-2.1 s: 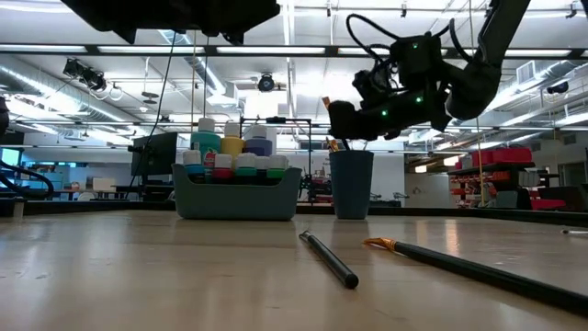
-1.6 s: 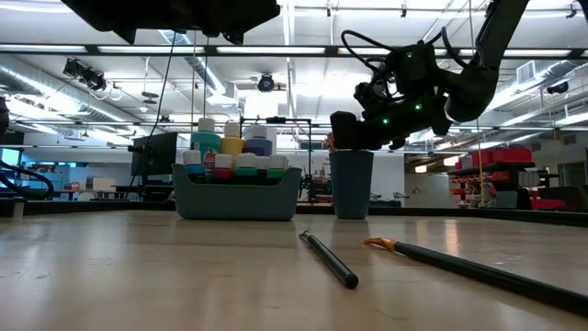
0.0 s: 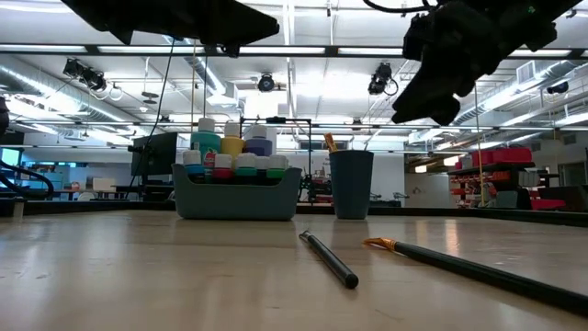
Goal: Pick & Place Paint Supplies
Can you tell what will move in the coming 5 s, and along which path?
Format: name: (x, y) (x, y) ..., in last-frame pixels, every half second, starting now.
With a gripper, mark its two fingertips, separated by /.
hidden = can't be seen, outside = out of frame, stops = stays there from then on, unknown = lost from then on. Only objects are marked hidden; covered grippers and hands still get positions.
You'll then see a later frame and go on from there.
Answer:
black paintbrush with silver ferrule: (327, 257) (327, 257) (327, 257) (327, 257) (327, 257) (330, 258) (344, 258) (380, 256) (413, 214) (413, 139) (413, 128)
large black paintbrush with gold ferrule: (483, 274) (483, 274) (483, 274) (483, 274) (483, 274) (483, 274) (483, 274) (487, 262) (491, 249) stops
robot's left gripper: (279, 28)/(276, 24) (273, 37)/(270, 29) (294, 76)/(277, 63) (330, 181)/(303, 171) (317, 218)/(289, 220) (318, 217)/(290, 220) (319, 239)/(295, 244) (296, 253)/(290, 255) (292, 236)/(290, 236) (324, 140)/(323, 141) (344, 98)/(344, 99)
robot's right gripper: (394, 109)/(393, 120) (412, 99)/(408, 115) (405, 93)/(401, 109) (404, 91)/(399, 107) (401, 87)/(397, 103) (400, 85)/(396, 101) (399, 82)/(395, 99) (400, 84)/(395, 100) (402, 86)/(397, 102) (377, 65)/(373, 85) (356, 95)/(352, 119)

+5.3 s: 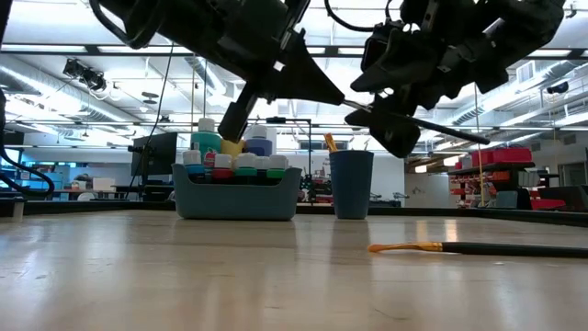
black paintbrush with silver ferrule: (413, 120) (409, 121) (402, 124) (379, 111) (357, 89) (347, 110) (343, 143) (343, 169) stops
robot's left gripper: (342, 99)/(341, 100) (342, 96)/(340, 98) (346, 82)/(342, 94) (310, 17)/(310, 20) outside outside (227, 32)/(226, 30) (227, 34)/(225, 31) stops
robot's right gripper: (355, 90)/(349, 121) (355, 108)/(355, 111) (357, 107)/(356, 111) (343, 97)/(342, 100) (341, 52)/(342, 53) (332, 96)/(333, 96) (331, 126)/(333, 126) (334, 141)/(337, 141) (325, 137)/(332, 136) (341, 101)/(345, 104) (444, 112)/(443, 123)

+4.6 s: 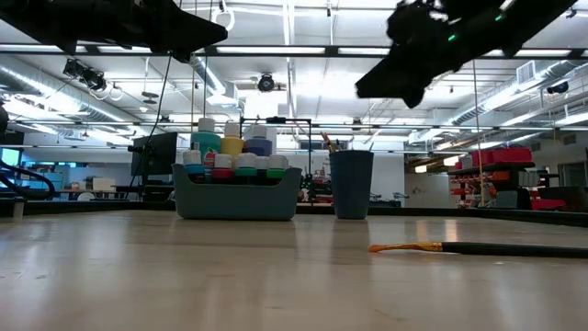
robot's right gripper: (353, 90)/(355, 96) (480, 120)/(480, 133) outside outside outside outside outside outside outside outside outside

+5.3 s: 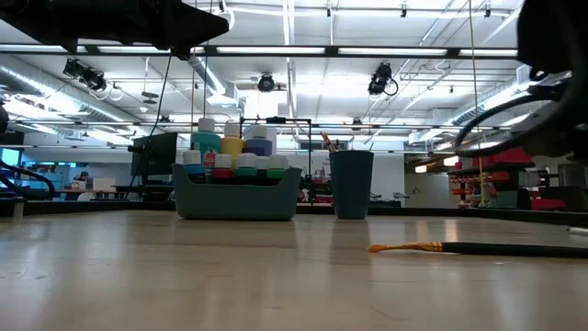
thin black paintbrush with silver ferrule: (583, 232) (564, 236) (528, 236) (508, 235) (504, 235) (506, 235) (504, 235) (514, 233) (478, 217) (411, 192) (360, 209)
robot's right gripper: outside (544, 190)/(544, 190) (403, 82)/(403, 83) (422, 127)/(422, 130) (463, 183)/(463, 191) (463, 211)/(466, 217) (446, 228)/(450, 232) (456, 234)/(457, 235) (446, 229)/(446, 229) (370, 160)/(370, 160) (338, 111)/(338, 111)

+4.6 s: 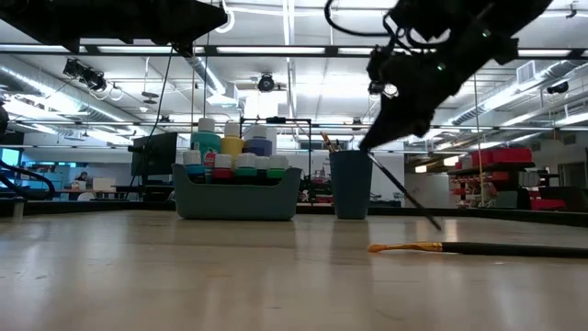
thin black paintbrush with silver ferrule: (401, 188) (353, 212) (366, 217) (402, 222) (430, 224) (441, 225) (443, 225) (448, 222) (460, 219) (412, 188) (339, 108)
robot's left gripper: (227, 18)/(225, 15) (227, 18)/(225, 15) (227, 22)/(225, 18) (227, 22)/(225, 19) (227, 18)/(225, 15) (227, 18)/(225, 14) (227, 18)/(225, 14) (227, 18)/(225, 14) (227, 18)/(225, 14) (227, 43)/(226, 40) (251, 86)/(248, 81)
robot's right gripper: (363, 151)/(363, 151) (337, 110)/(337, 110) (343, 134)/(344, 135) (424, 196)/(408, 190) (451, 216)/(427, 212) (454, 233)/(430, 229) (452, 234)/(445, 233) (452, 235)/(445, 234) (458, 223)/(457, 223) (409, 197)/(408, 197) (317, 69)/(316, 70)

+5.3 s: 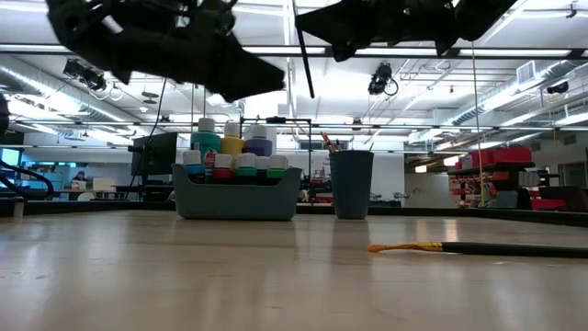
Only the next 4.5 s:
thin black paintbrush with silver ferrule: (303, 51) (300, 41) (300, 45) (302, 44) (302, 46) (305, 44) (338, 51) (359, 111) (354, 145) (349, 178)
robot's left gripper: (281, 86)/(282, 78) (315, 61)/(317, 53) (314, 66)/(315, 65) (315, 64)/(315, 62) (316, 66)/(316, 65) (314, 70)/(316, 66) (292, 47)/(295, 37) outside stops
robot's right gripper: (297, 21)/(297, 22) (296, 15)/(296, 15) (295, 27)/(294, 30) (291, 25)/(289, 38) (284, 32)/(284, 36) (288, 31)/(287, 33) (322, 48)/(323, 49) (347, 105)/(347, 105) (343, 142)/(345, 142) (342, 143)/(345, 144)

